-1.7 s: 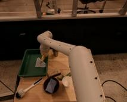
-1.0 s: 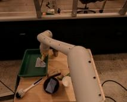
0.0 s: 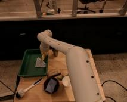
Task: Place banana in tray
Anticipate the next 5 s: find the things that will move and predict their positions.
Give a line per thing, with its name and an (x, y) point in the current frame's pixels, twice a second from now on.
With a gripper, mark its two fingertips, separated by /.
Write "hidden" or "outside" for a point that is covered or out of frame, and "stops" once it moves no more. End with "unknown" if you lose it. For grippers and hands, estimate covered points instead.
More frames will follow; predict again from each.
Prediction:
yellow banana: (44, 56) (42, 58) (40, 59) (38, 61) (36, 63) (36, 64) (38, 66) (39, 67) stops
robot's right gripper: (44, 56)/(43, 56) (42, 57)/(42, 57) (40, 60)/(39, 59) (37, 62)/(36, 62) (36, 64)/(35, 64) (39, 65)/(31, 64) (41, 65)/(29, 64) stops

